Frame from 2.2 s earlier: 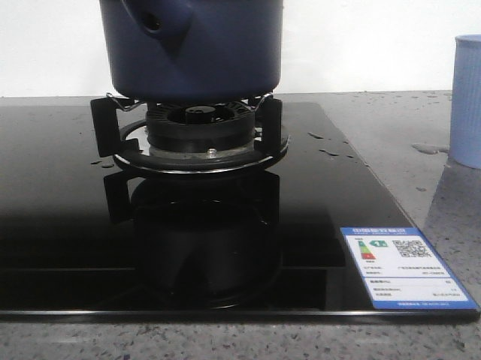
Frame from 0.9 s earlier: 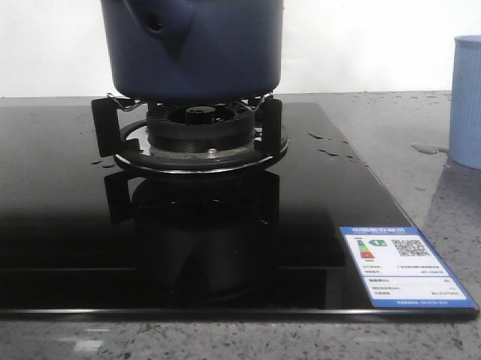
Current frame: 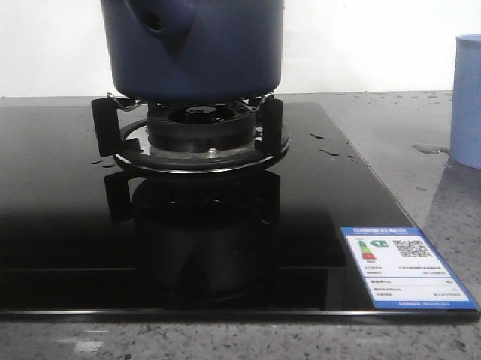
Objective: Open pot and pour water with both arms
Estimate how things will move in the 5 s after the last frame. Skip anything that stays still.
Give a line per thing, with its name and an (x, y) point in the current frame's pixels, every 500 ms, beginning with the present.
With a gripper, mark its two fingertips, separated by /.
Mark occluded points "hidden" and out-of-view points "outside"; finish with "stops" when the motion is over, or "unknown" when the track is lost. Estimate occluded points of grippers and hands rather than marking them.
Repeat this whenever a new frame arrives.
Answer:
black robot gripper: outside (459, 70)/(472, 66) (460, 70)/(473, 66) (450, 70)/(467, 66) (434, 84)/(459, 75) (428, 89)/(455, 79) outside outside outside outside outside

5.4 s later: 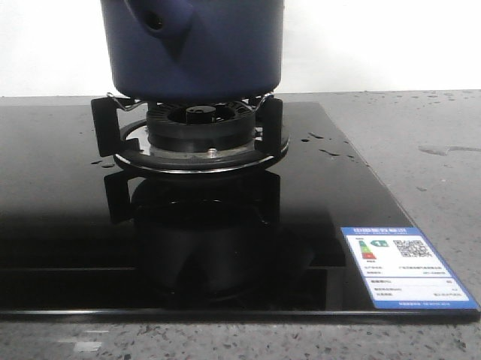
black robot gripper: outside outside outside outside outside outside outside (407, 88)/(428, 79) (409, 51)/(432, 46) (412, 4)/(437, 6) outside

